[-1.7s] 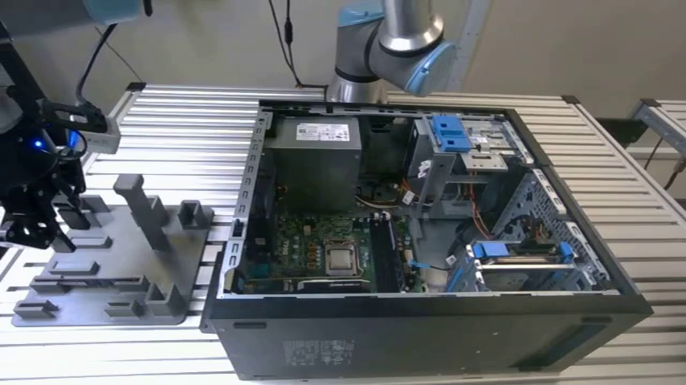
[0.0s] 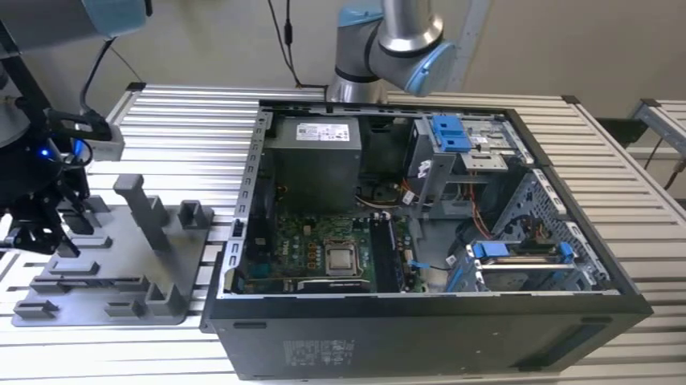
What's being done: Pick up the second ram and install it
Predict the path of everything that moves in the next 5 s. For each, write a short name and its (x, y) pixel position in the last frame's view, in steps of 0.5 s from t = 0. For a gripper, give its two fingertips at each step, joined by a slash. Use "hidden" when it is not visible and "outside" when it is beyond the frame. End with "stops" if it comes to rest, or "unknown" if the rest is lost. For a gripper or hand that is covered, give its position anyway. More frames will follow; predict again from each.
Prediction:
gripper: (85, 236)/(73, 258) (85, 240)/(74, 262) (84, 244)/(74, 265) (84, 248)/(74, 270) (85, 254)/(76, 275) (87, 261)/(77, 282) (88, 266)/(79, 288) (91, 269)/(82, 291) (93, 272)/(85, 293) stops

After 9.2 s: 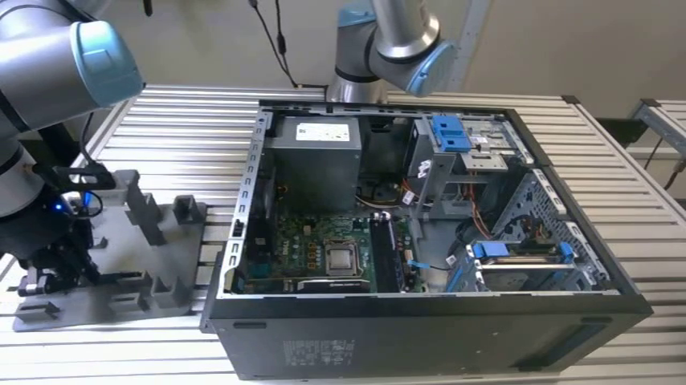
RAM stick: (89, 280) (86, 278) (83, 275) (80, 271) (77, 266) (71, 259) (64, 251) (59, 245) (54, 241) (51, 238) (48, 235)
gripper: (93, 284)/(92, 287) (91, 281)/(90, 284) (88, 278)/(87, 281) (85, 275)/(84, 278) (81, 271)/(80, 274) (75, 264)/(73, 267) (65, 254)/(64, 257) (61, 249)/(60, 252) (56, 244)/(54, 247) (53, 241)/(52, 244) (53, 239)/(51, 242)

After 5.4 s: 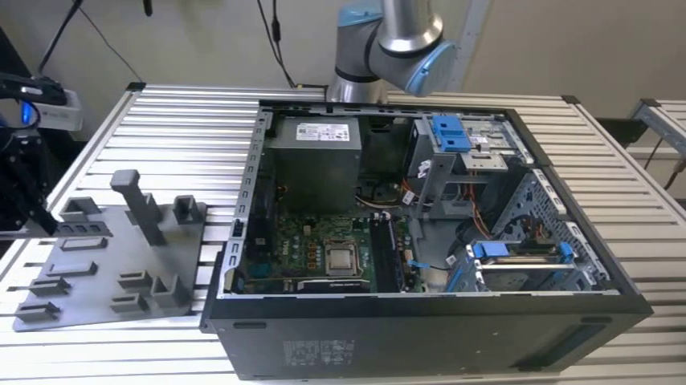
RAM stick: (45, 232) (38, 224) (29, 214) (17, 201) (7, 187) (1, 175) (0, 171) (7, 170) (18, 169) (29, 169) (50, 169)
gripper: (49, 235)/(47, 238) (42, 228)/(41, 231) (34, 219)/(32, 222) (21, 205)/(19, 208) (8, 191)/(6, 194) outside outside outside (7, 175)/(4, 178) (28, 174)/(26, 178) (48, 174)/(46, 177)

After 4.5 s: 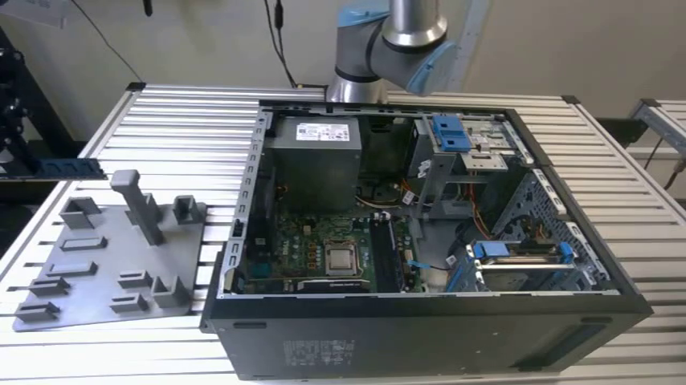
RAM stick: (29, 169) (50, 169) (70, 170) (91, 170) (110, 170) (134, 170) (158, 170) (180, 170) (203, 170) (226, 170) (250, 170)
gripper: (28, 174)/(26, 178) (48, 174)/(46, 177) (68, 174)/(66, 177) (90, 174)/(89, 177) (113, 173)/(111, 177) (135, 173)/(134, 176) (157, 173)/(156, 176) (180, 173)/(179, 176) (203, 172)/(202, 175) (226, 172)/(226, 175) (249, 172)/(249, 175)

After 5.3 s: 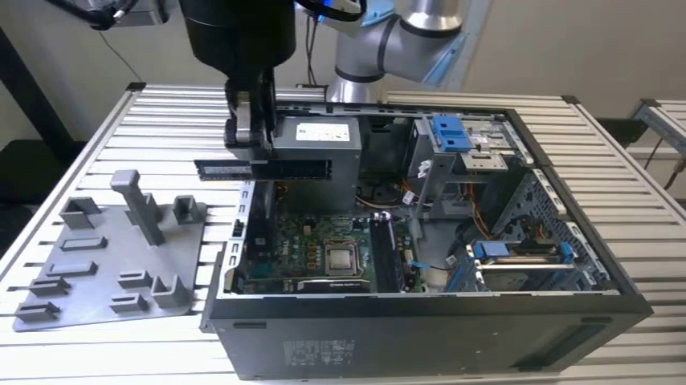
RAM stick: (264, 170) (286, 170) (308, 170) (332, 170) (354, 170) (376, 171) (398, 171) (418, 171) (430, 171) stops
gripper: (263, 172)/(263, 175) (285, 172)/(285, 175) (308, 171)/(308, 174) (330, 171)/(330, 174) (352, 171)/(353, 174) (374, 171)/(375, 173) (396, 171)/(396, 173) (415, 170)/(416, 173) (430, 170)/(431, 173) stops

